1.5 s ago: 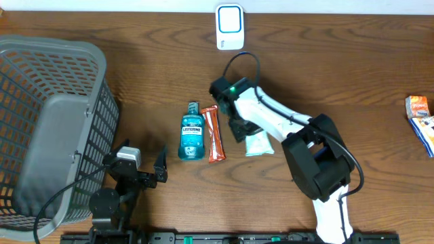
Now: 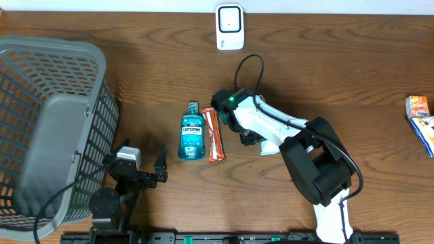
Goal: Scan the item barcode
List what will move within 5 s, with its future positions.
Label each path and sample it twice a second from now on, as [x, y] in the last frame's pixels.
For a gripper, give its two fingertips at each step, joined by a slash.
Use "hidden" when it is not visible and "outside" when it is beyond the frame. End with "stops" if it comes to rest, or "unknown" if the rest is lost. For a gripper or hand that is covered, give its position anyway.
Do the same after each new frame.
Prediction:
light teal wipes packet: [267, 135] [270, 136] [248, 140] [221, 132] [217, 128] [218, 128] [222, 123] [236, 91] [252, 44] [237, 19] [234, 19]
robot's right gripper: [261, 137]/[280, 132] [270, 139]/[273, 138] [242, 144]/[242, 144] [219, 132]/[219, 132] [215, 128]/[215, 128] [218, 124]/[218, 124] [220, 126]/[220, 126] [239, 90]/[239, 90] [253, 43]/[253, 43] [234, 4]/[234, 4] [234, 12]/[234, 12]

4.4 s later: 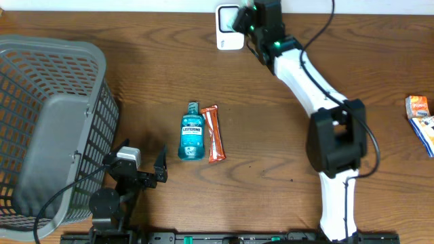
light teal wipes packet: [239, 19] [231, 17] [305, 25] [405, 42] [415, 80] hidden [417, 87] stops
red-orange snack bar: [213, 134] [213, 134] [213, 134] [213, 134] [213, 134] [213, 134] [213, 134] [213, 134] [213, 135] [220, 126] [235, 111]
robot's right gripper: [239, 8]/[239, 8] [232, 12]/[233, 12] [297, 26]/[298, 26] [429, 61]/[429, 61] [419, 43]/outside [297, 19]/[329, 34] [214, 112]/[235, 106] [207, 121]/[223, 111] [211, 139]/[218, 135] [214, 130]/[214, 130] [226, 112]/[226, 112]

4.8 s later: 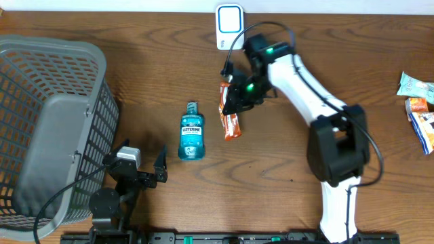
red-orange snack bar: [229, 110] [243, 111] [254, 112] [256, 114] [248, 103] [232, 44] hidden hidden [304, 19] [373, 16] [384, 57]
robot's right gripper: [225, 113]/[225, 113] [237, 114]/[237, 114] [248, 112]/[248, 112] [253, 116]/[253, 116] [240, 110]/[240, 110] [227, 47]/[227, 47] [228, 5]/[228, 5] [231, 1]/[231, 1] [258, 10]/[258, 10] [381, 40]/[381, 40] [400, 67]/outside

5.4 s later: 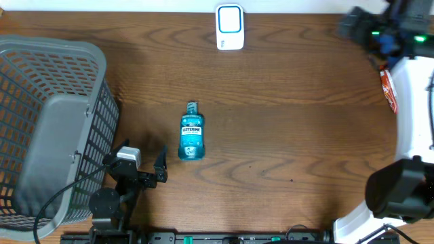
blue Listerine mouthwash bottle: [192, 133] [192, 133] [194, 133] [196, 133] [206, 128] [218, 122] stops
robot's right gripper: [335, 21]/[363, 38] [200, 92]/[231, 95] [180, 129]/[211, 123] [188, 141]/[210, 135] [202, 140]/[212, 136] [215, 131]/[225, 127] [213, 131]/[229, 124] [204, 118]/[228, 109] [209, 119]/[238, 108] [215, 125]/[244, 115] [203, 121]/[236, 109]

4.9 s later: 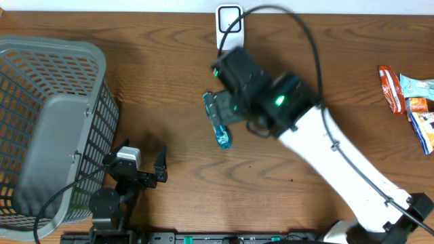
blue Listerine mouthwash bottle: [217, 121] [217, 121] [217, 121] [222, 118] [229, 113] [237, 129] [240, 156] [233, 132] [223, 81] [220, 41] [226, 20]
robot's right gripper: [210, 109]/[243, 99] [203, 129]/[233, 119] [208, 140]/[231, 132] [219, 140]/[227, 138] [228, 135]/[236, 132] [249, 159]/[254, 154] [255, 188]/[256, 181] [245, 162]/[246, 153] [231, 105]/[236, 96] [235, 55]/[241, 47] [246, 26]/[250, 19]

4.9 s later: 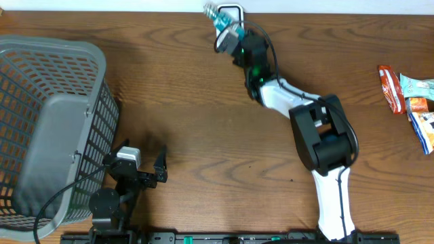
red-orange snack bar: [392, 89] [392, 89] [392, 89] hidden [404, 94] stops
blue Listerine mouthwash bottle: [226, 23] [227, 9] [255, 8] hidden [388, 72] stops
robot's right gripper: [244, 34]/[249, 27] [249, 22]/[252, 14] [289, 30]/[293, 23] [386, 83]/[395, 80] [381, 61]/[419, 63] outside outside outside outside outside [358, 148]/[411, 151]

